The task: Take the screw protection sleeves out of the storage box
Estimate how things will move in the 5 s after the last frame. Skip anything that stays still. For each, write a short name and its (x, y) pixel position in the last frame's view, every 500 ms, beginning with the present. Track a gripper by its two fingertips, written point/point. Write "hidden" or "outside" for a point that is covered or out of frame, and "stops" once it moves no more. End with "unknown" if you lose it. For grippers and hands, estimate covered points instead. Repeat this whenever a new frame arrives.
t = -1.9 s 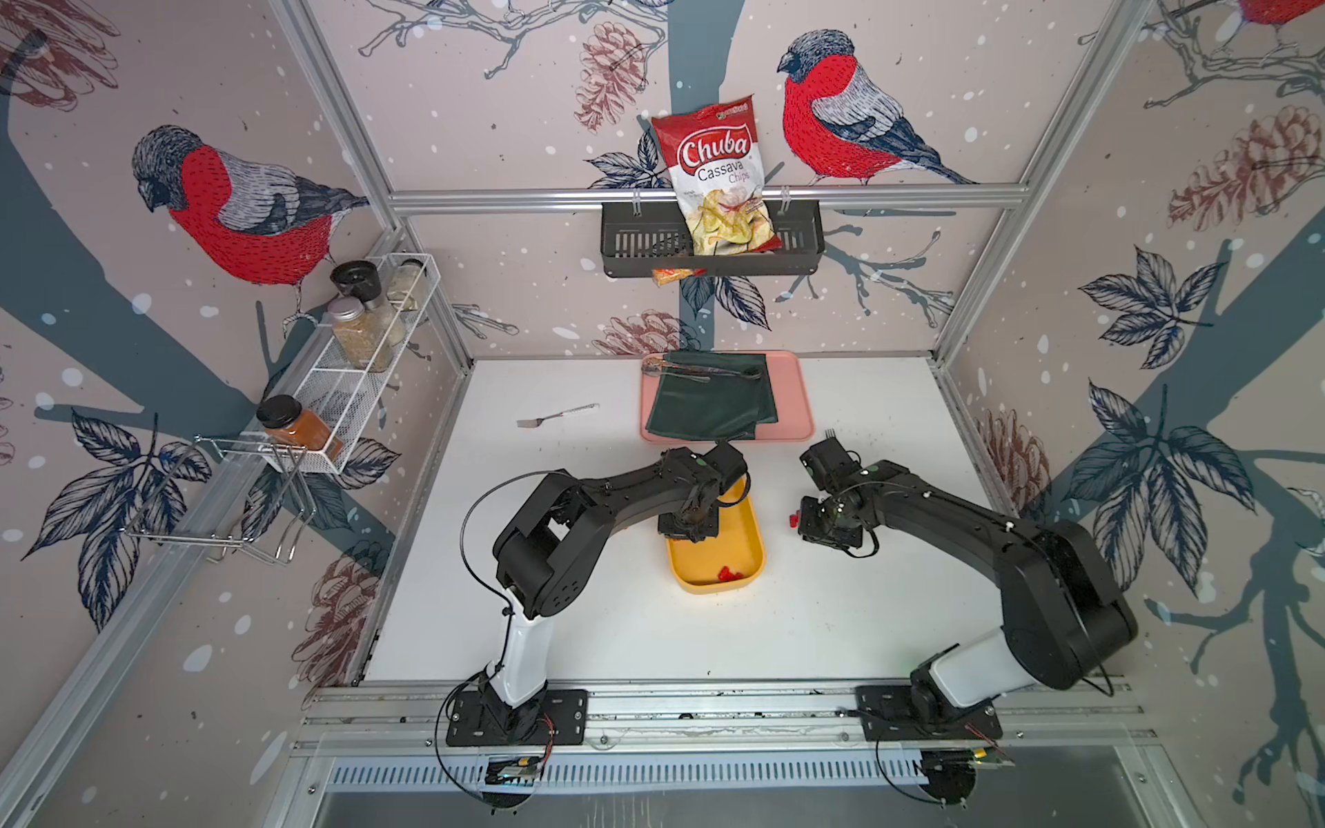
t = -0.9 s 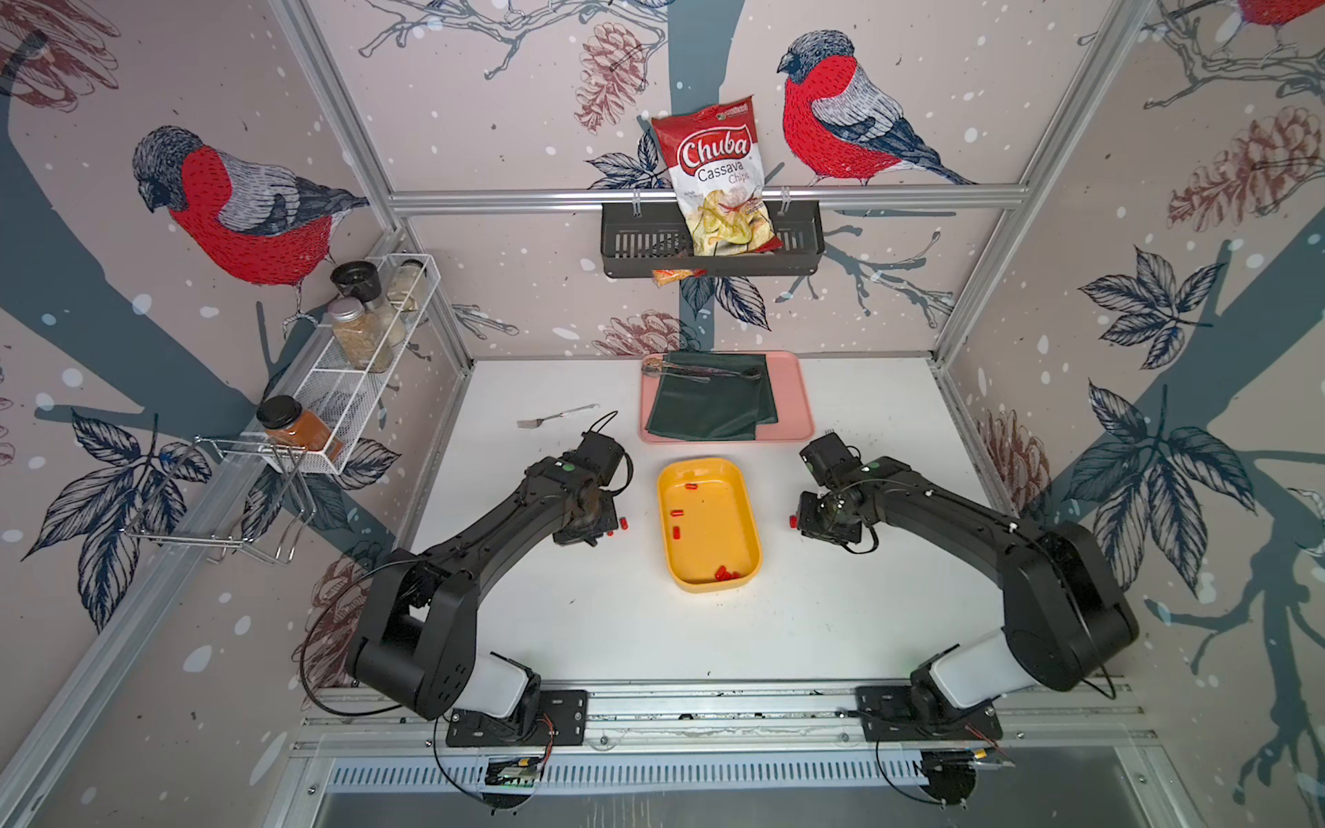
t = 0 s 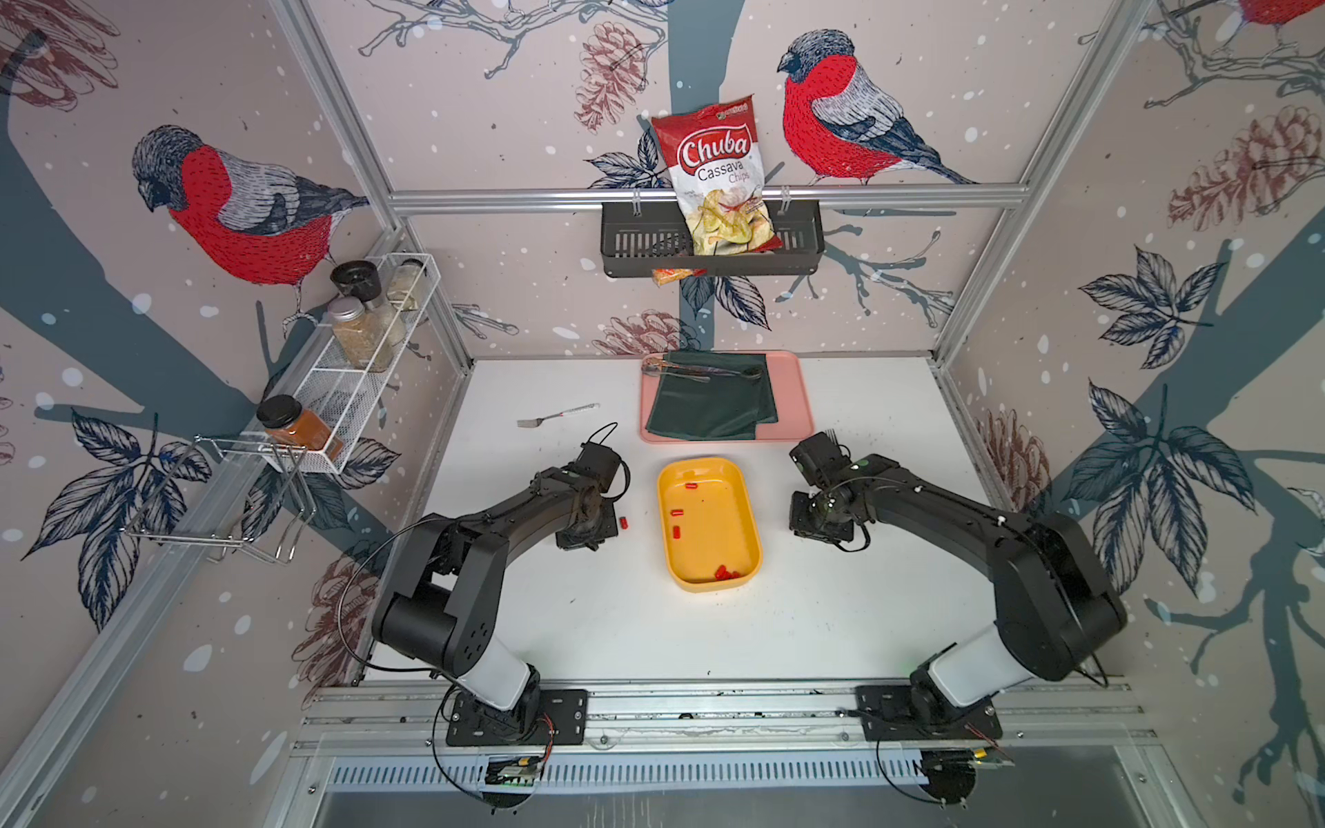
red screw sleeve: (675, 532) (675, 532) (675, 532) (675, 532) hidden hidden hidden hidden hidden hidden (783, 522)
robot's left gripper: (589, 536)/(592, 536) (586, 530)/(599, 527) (586, 508)/(599, 505) (614, 536)/(623, 533) (618, 537)/(626, 534) (620, 540)/(628, 537) stops
robot's right gripper: (796, 530)/(811, 534) (793, 528)/(809, 531) (728, 497)/(744, 499) (675, 532)/(690, 533) (671, 537)/(686, 538) (673, 532)/(678, 533) (706, 497)/(707, 497) (789, 520)/(791, 520) (777, 527)/(780, 528) (774, 524)/(781, 525) (774, 514)/(785, 516)

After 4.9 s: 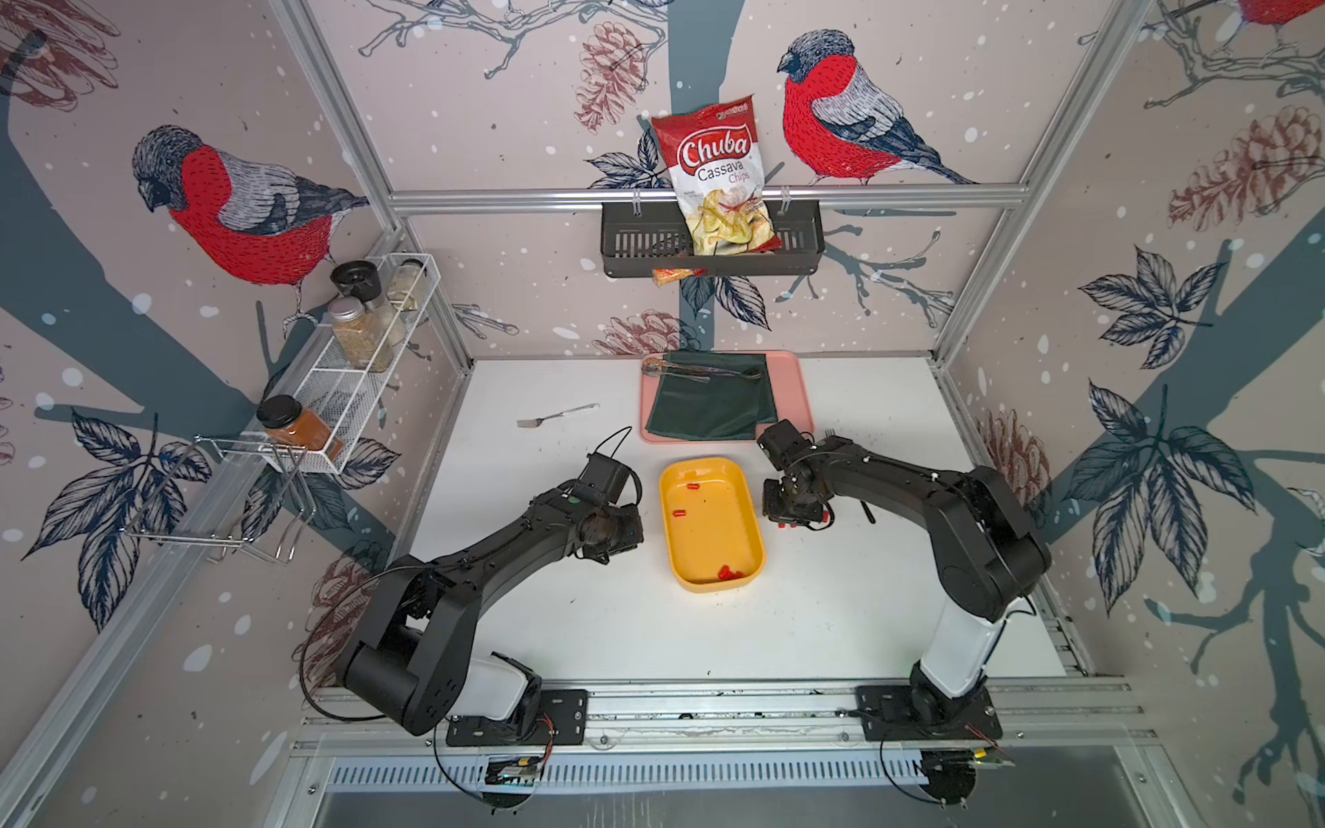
robot's left gripper: (628, 540)/(637, 537) (630, 531)/(640, 528) (674, 470)/(689, 474) (693, 494)/(698, 502) (685, 513)/(689, 519) (677, 508)/(681, 513) (679, 514)/(683, 519) (680, 515)/(681, 516) (653, 460)/(653, 460) (580, 527)/(580, 527) (582, 536)/(582, 536)
robot's right gripper: (774, 517)/(784, 519) (739, 483)/(753, 485) (755, 473)/(768, 479) (802, 491)/(815, 499) (806, 495)/(820, 502) (805, 497)/(819, 504) (804, 501)/(818, 508) (803, 504)/(817, 510) (799, 502)/(813, 508) (787, 504)/(801, 510) (783, 504)/(797, 510)

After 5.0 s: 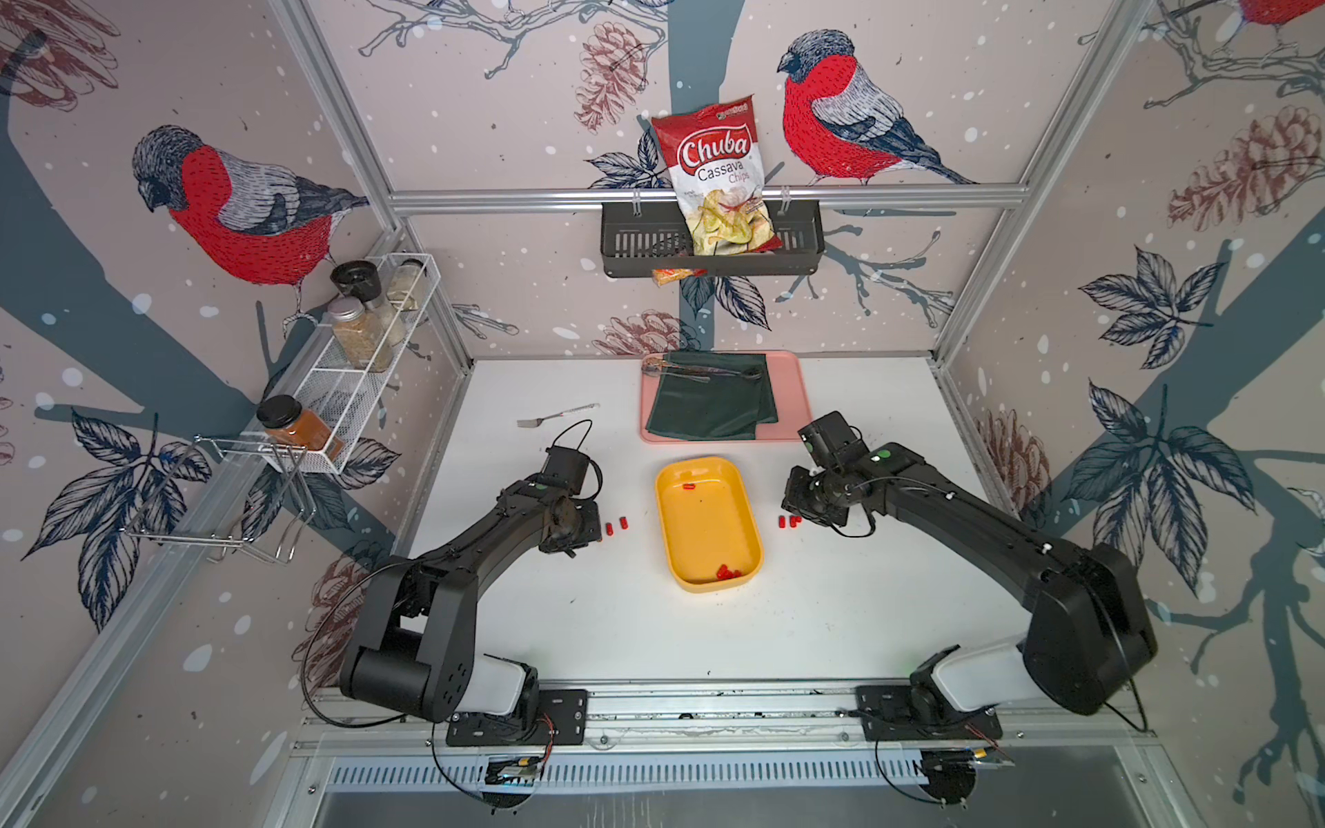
robot's left gripper: (582, 536)/(582, 536) (580, 539)/(586, 538) (580, 510)/(591, 507) (653, 488)/(666, 488) (690, 490)/(698, 498) (687, 489)/(693, 496) (685, 485)/(691, 491) (687, 480)/(691, 485) (690, 481)/(691, 481) (693, 472)/(693, 472) (680, 481)/(680, 481)
robot's right gripper: (783, 504)/(797, 510) (782, 505)/(796, 511) (773, 500)/(788, 506) (734, 493)/(745, 504) (801, 483)/(810, 497) (816, 494)/(825, 508) (812, 495)/(823, 508) (810, 493)/(821, 506) (802, 495)/(814, 508) stops

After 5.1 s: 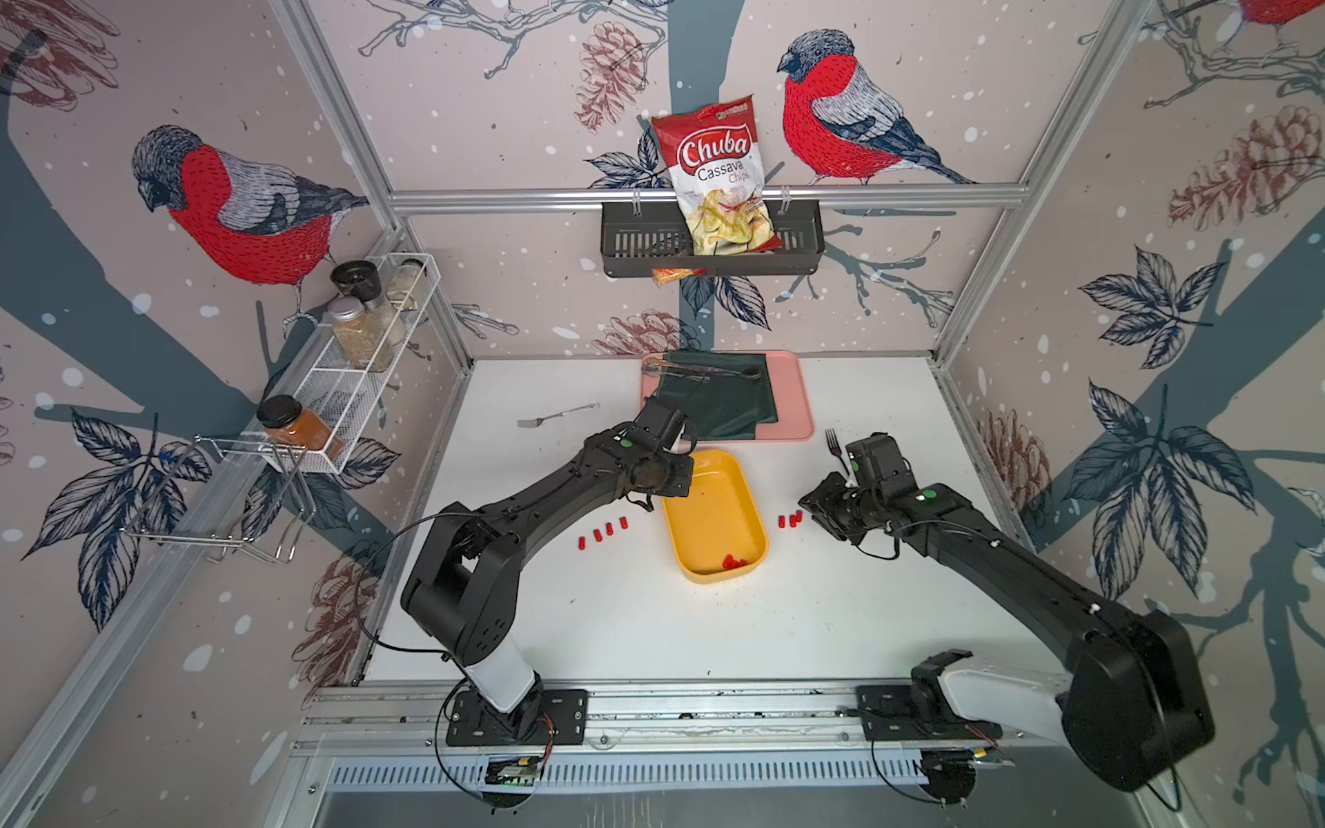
robot's left gripper: (679, 480)/(679, 480) (634, 473)/(634, 473) (614, 491)/(614, 491) (616, 493)/(622, 490) (614, 496)/(627, 491) (620, 491)/(639, 484) (600, 492)/(629, 488) (584, 496)/(612, 495) (586, 495)/(615, 495) (584, 470)/(624, 464) (648, 529)/(686, 522)
robot's right gripper: (800, 502)/(812, 515) (801, 503)/(813, 516) (801, 504)/(813, 517) (804, 509)/(817, 522) (804, 509)/(817, 522) (804, 511)/(817, 525) (804, 514)/(817, 527) (796, 516)/(811, 531) (793, 517)/(808, 531) (792, 498)/(807, 512) (762, 497)/(779, 508)

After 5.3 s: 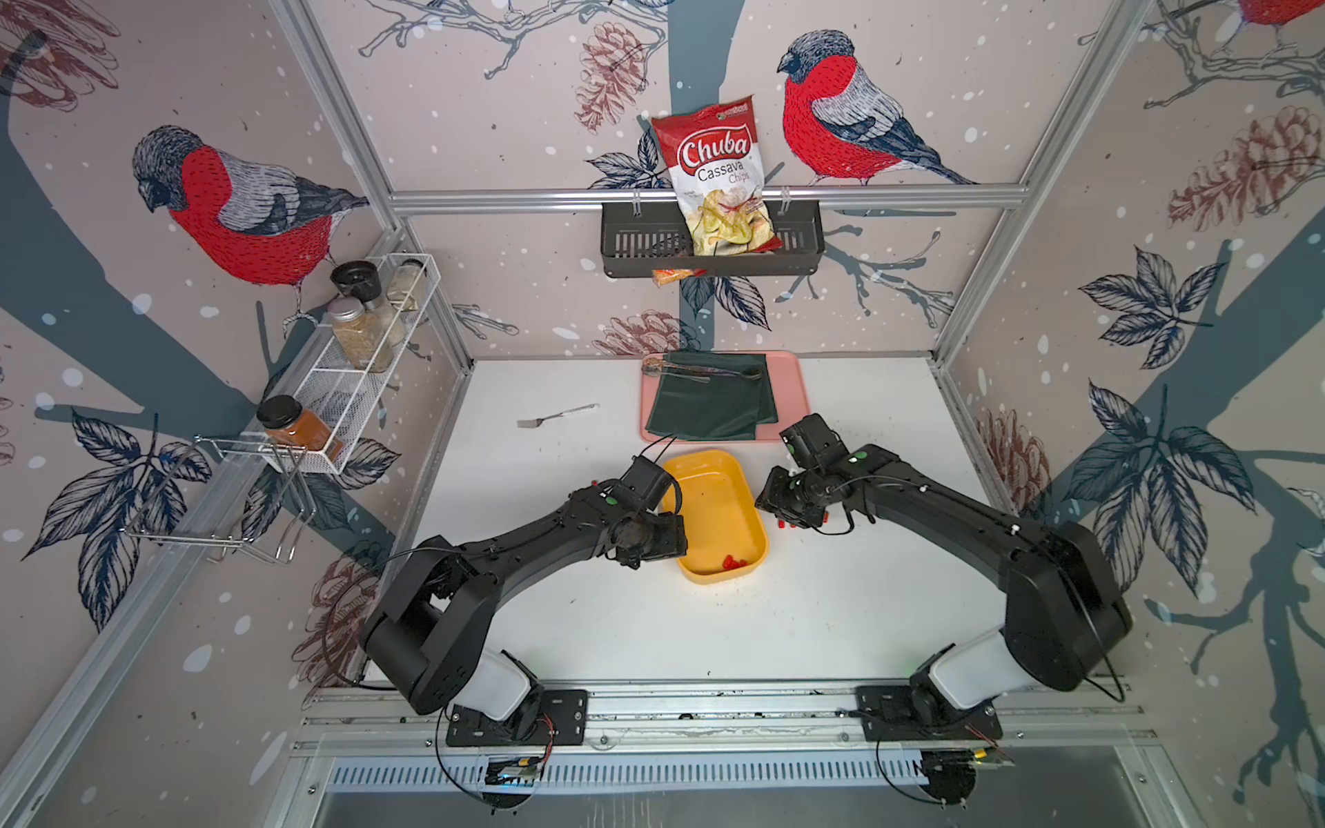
red screw sleeve: (729, 559) (729, 573) (732, 565) (735, 557) (727, 535) (727, 523) (734, 522) (735, 522) hidden hidden hidden
red screw sleeve: (729, 565) (727, 578) (731, 571) (735, 565) (728, 546) (729, 535) stops
robot's left gripper: (652, 551)/(686, 545) (680, 539)/(680, 539) (679, 534)/(681, 534) (678, 524)/(680, 523) (677, 538)/(679, 538) (672, 558)/(673, 557) (663, 559)/(674, 555) (656, 550)/(679, 541) (641, 528)/(665, 522) (643, 543)/(666, 537) (642, 553)/(664, 548)
robot's right gripper: (756, 504)/(774, 513) (745, 498)/(765, 503) (736, 503)/(750, 505) (725, 517)/(728, 517) (729, 520)/(738, 521) (724, 512)/(738, 514) (727, 494)/(745, 498) (736, 457)/(755, 460) (714, 520)/(732, 519) (723, 529)/(739, 527) (726, 525)/(739, 523)

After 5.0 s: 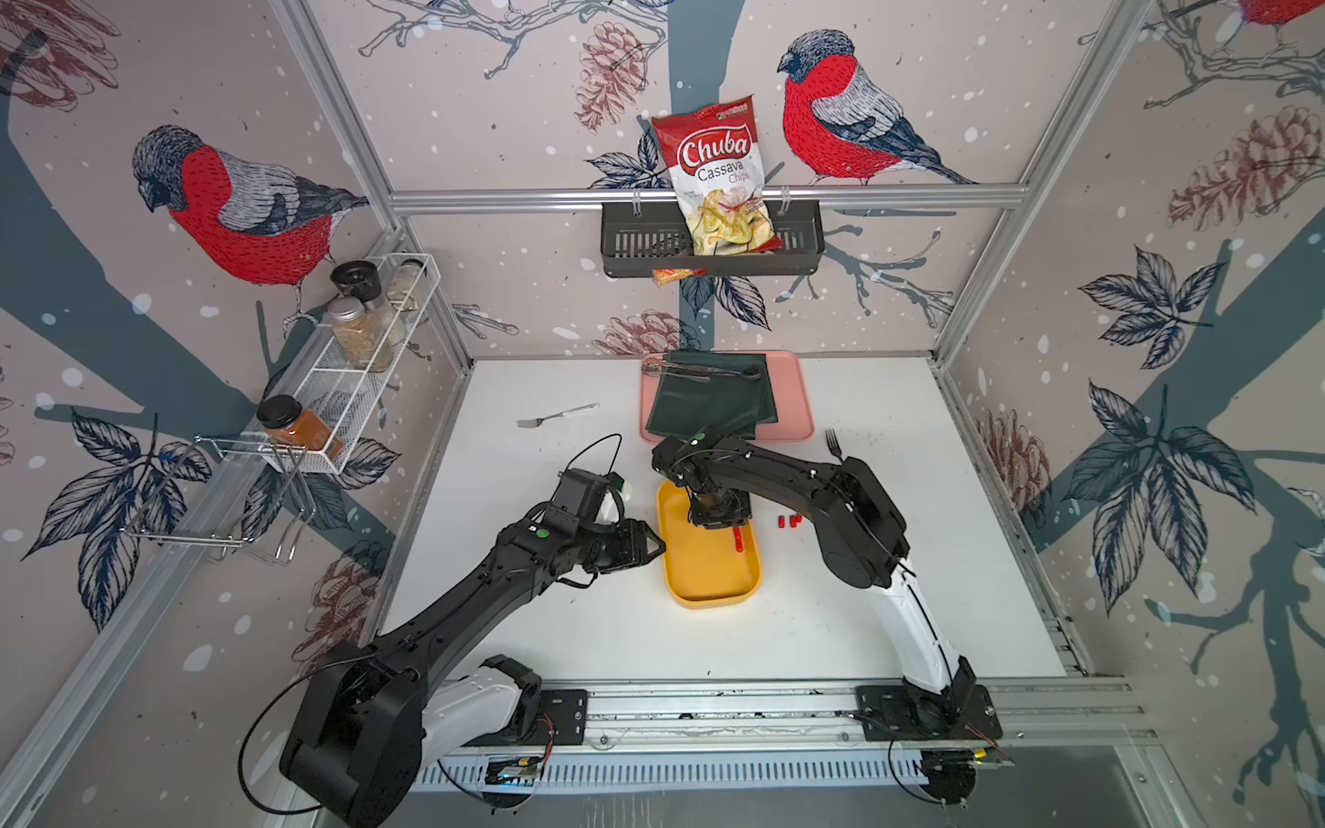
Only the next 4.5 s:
robot's right gripper: (726, 525)/(739, 523) (735, 522)/(736, 522) (775, 495)/(777, 496) (795, 497)/(796, 497) (773, 495)/(779, 496) (767, 474)/(786, 478) (717, 520)/(736, 520) (726, 534)/(743, 531) (734, 536)/(748, 533) (744, 534)/(746, 534)

